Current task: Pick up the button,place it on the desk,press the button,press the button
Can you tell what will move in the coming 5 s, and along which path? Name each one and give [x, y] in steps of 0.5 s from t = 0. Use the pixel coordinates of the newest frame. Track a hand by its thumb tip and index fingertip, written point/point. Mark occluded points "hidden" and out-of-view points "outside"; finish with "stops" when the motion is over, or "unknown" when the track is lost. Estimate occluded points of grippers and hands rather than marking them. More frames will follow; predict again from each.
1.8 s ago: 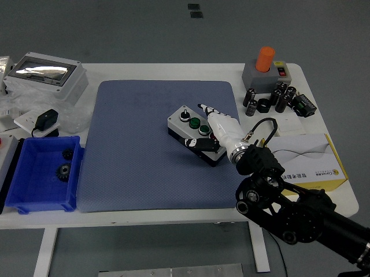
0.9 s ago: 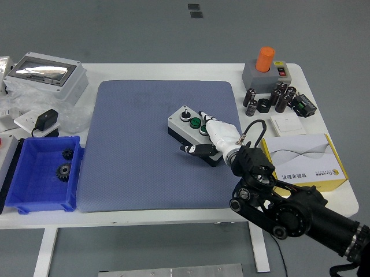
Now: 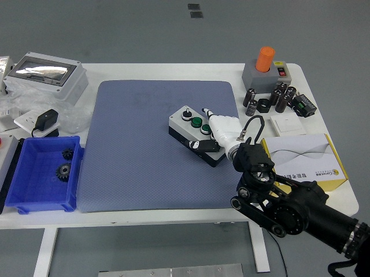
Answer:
grey push-button control box: [198, 136] [194, 135] [178, 133] [156, 150] [156, 156] [160, 157] [161, 159] [160, 160] [161, 157] [162, 155] [163, 153]
white and black robot hand: [185, 143]/[203, 110] [182, 141]/[197, 112] [168, 140]/[178, 111] [151, 162]/[148, 129] [151, 169]/[146, 135] [155, 170]/[149, 137] [155, 172]/[150, 139] [156, 173]/[150, 140] [157, 170]/[148, 137] [158, 167]/[149, 135] [162, 166]/[150, 132]

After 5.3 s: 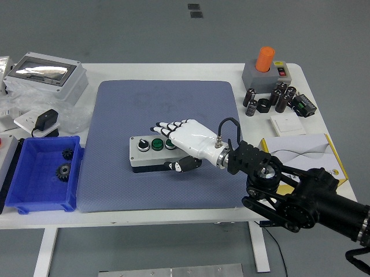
white and black robot hand: [165, 164]/[151, 129] [184, 156]/[165, 119] [197, 152]/[180, 118] [199, 148]/[188, 138] [194, 145]/[183, 135] [189, 129]/[174, 120] [229, 91]/[223, 74] [269, 77]/[279, 55] [280, 71]/[296, 49] [276, 79]/[291, 55] [272, 82]/[285, 59]

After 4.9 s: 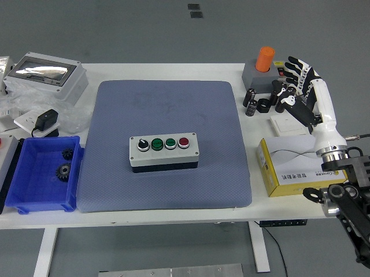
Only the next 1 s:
white and black robot hand: [275, 82]/[288, 58] [260, 83]/[270, 61] [266, 80]/[271, 66]

